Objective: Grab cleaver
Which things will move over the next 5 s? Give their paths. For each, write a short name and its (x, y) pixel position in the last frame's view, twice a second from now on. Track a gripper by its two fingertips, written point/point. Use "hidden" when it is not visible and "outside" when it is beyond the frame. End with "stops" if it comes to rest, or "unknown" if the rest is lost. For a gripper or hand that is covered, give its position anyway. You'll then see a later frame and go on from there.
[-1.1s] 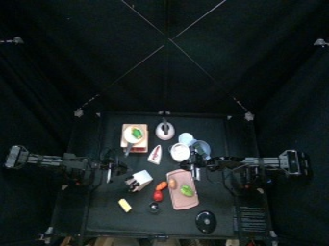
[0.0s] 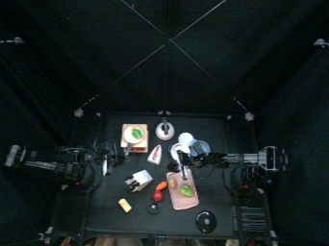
left gripper: (129, 161)/(129, 158) (129, 170)/(130, 165) (129, 178)/(131, 171) (130, 186)/(132, 178) (130, 185)/(132, 177) (130, 184)/(132, 176) (130, 182)/(131, 176) (130, 180)/(130, 176) stops
right gripper: (168, 166)/(168, 168) (161, 169)/(161, 171) (154, 171)/(154, 174) (147, 174)/(147, 176) (145, 175)/(145, 176) (142, 175)/(143, 177) (141, 175)/(141, 177) (139, 175)/(140, 177) stops

